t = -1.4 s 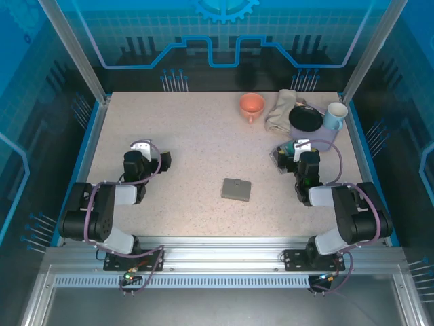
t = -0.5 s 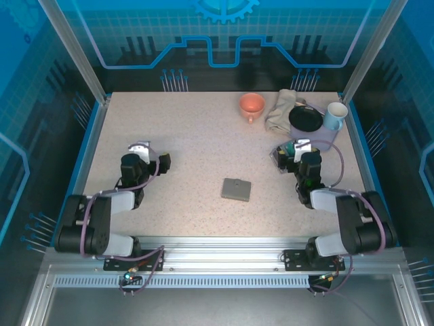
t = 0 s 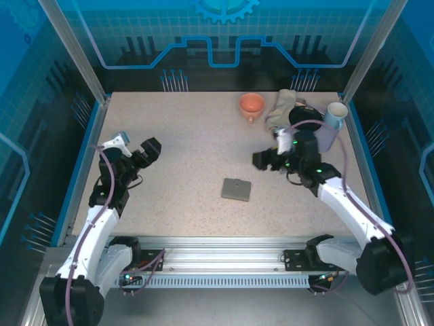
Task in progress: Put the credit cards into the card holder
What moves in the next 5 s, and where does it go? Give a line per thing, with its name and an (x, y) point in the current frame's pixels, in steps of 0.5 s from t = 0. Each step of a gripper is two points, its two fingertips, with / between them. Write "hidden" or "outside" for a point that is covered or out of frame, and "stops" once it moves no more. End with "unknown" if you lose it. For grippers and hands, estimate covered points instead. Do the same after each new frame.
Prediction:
robot's left gripper: (139, 151)/(156, 140) (181, 185)/(197, 178) (189, 199)/(205, 192) (199, 200)/(214, 194) (227, 189)/(237, 184) (231, 191)/(240, 187) (228, 194)/(238, 189) (234, 193)/(236, 192) (236, 190)/(237, 189) (236, 190)/(237, 190) (232, 193)/(232, 193)
robot's right gripper: (253, 155)/(268, 151) (232, 175)/(242, 173) (239, 192)/(250, 191) (244, 201)/(253, 202) (248, 193)/(255, 194) (249, 192)/(255, 193) (248, 191)/(254, 193) (248, 191)/(254, 192) (249, 190)/(257, 190) (241, 189)/(251, 189) (258, 190)/(263, 190)

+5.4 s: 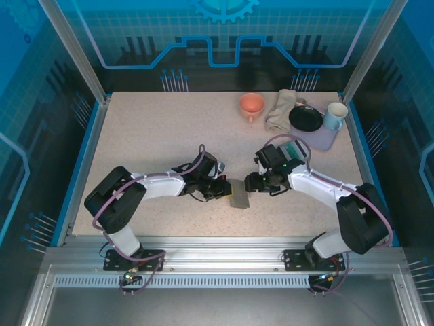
clear box of cards: (290, 156) (290, 156) (290, 156) (290, 156) (290, 156) (290, 156) (290, 156) (290, 156) (282, 156) (250, 162) (248, 162)
black credit card: hidden hidden hidden hidden hidden hidden hidden (280, 160) (273, 159) (241, 163) (239, 164)
robot's left gripper: (231, 194)/(231, 194) (230, 194)/(232, 194) (217, 191)/(229, 187) (217, 193)/(229, 188) (218, 191)/(230, 186) (218, 187)/(231, 183) (220, 180)/(235, 176) (218, 180)/(236, 174) (215, 177)/(233, 172) (211, 172)/(227, 165) (203, 179)/(217, 170)
robot's right gripper: (248, 187)/(261, 187) (252, 190)/(254, 191) (246, 186)/(247, 186) (240, 185)/(241, 185) (240, 186)/(242, 186) (248, 191)/(254, 192) (294, 138)/(313, 148) (291, 140)/(310, 149) (275, 143)/(291, 151) (245, 150)/(260, 155) (248, 146)/(263, 144)

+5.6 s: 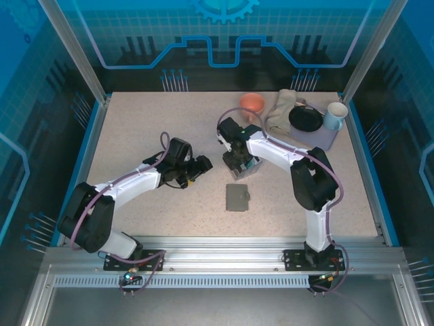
black credit card: (236, 165) (236, 165) (236, 165) (237, 164) (238, 163) (239, 160) (245, 151) (239, 149) (236, 148) (237, 147) (243, 164)
robot's left gripper: (194, 179)/(209, 168) (193, 179)/(208, 168) (193, 179)/(208, 168) (193, 179)/(208, 168) (193, 179)/(208, 168) (196, 179)/(210, 168) (215, 163)/(225, 153) (229, 152)/(233, 147) (230, 147)/(231, 147) (231, 148)/(231, 147) (221, 158)/(227, 153)
robot's right gripper: (233, 163)/(243, 156) (234, 163)/(242, 156) (237, 160)/(241, 156) (238, 158)/(239, 157) (237, 155)/(238, 154) (237, 157)/(237, 157) (251, 148)/(251, 148) (242, 146)/(242, 146) (242, 145)/(243, 147) (240, 145)/(241, 147) (248, 155)/(248, 155)

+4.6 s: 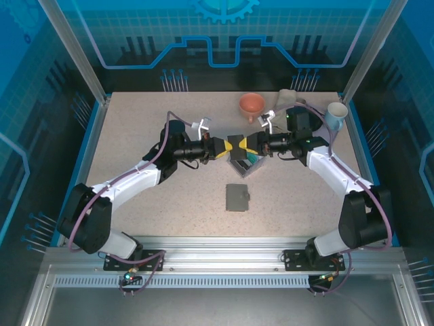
grey card holder wallet: (237, 198) (237, 198) (237, 198) (237, 198) (233, 198) (233, 198) (233, 198) (232, 197) (233, 196) (230, 196) (228, 196)
black credit card: (237, 147) (245, 168) (247, 197) (252, 199) (245, 194) (249, 195) (248, 195) (244, 191) (242, 187) (240, 188) (238, 188)
robot's left gripper: (231, 148)/(231, 148) (217, 163)/(224, 157) (212, 181)/(224, 174) (218, 193)/(229, 189) (220, 195)/(232, 191) (220, 195)/(232, 191) (220, 197)/(229, 193) (220, 197)/(232, 193) (220, 192)/(236, 186) (221, 191)/(237, 185) (226, 189)/(233, 186)
robot's right gripper: (241, 145)/(241, 146) (248, 165)/(248, 165) (248, 193)/(248, 193) (254, 196)/(254, 196) (248, 191)/(248, 191) (251, 192)/(251, 192) (249, 192)/(249, 192) (246, 188)/(246, 188) (242, 185)/(242, 185) stops

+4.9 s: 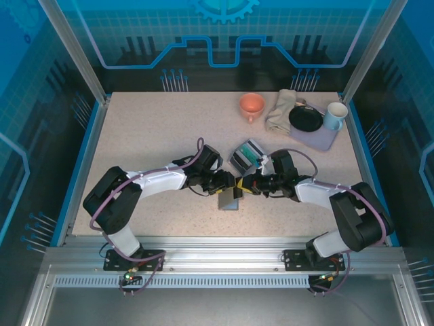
robot's left gripper: (225, 190)/(233, 186) (229, 188)/(229, 188) (227, 183)/(227, 183) (212, 185)/(212, 185) (201, 195)/(207, 194) (206, 193)/(207, 193) (208, 192)/(208, 192) (208, 193)/(209, 192) (210, 192)/(211, 192) stops

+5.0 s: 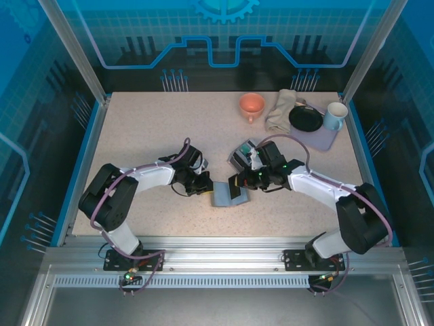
black credit card: (235, 187) (232, 194) (229, 193) (226, 193) (223, 194) (220, 194) (220, 194) (219, 195) stops
robot's right gripper: (237, 184)/(237, 184) (234, 191)/(234, 191) (231, 190)/(231, 190) (230, 191)/(230, 191) (226, 191)/(226, 191) (222, 192)/(227, 193) (226, 195)/(228, 195) (219, 194)/(221, 195) (224, 192)/(228, 193) (220, 196)/(222, 196) (224, 194)/(227, 194)

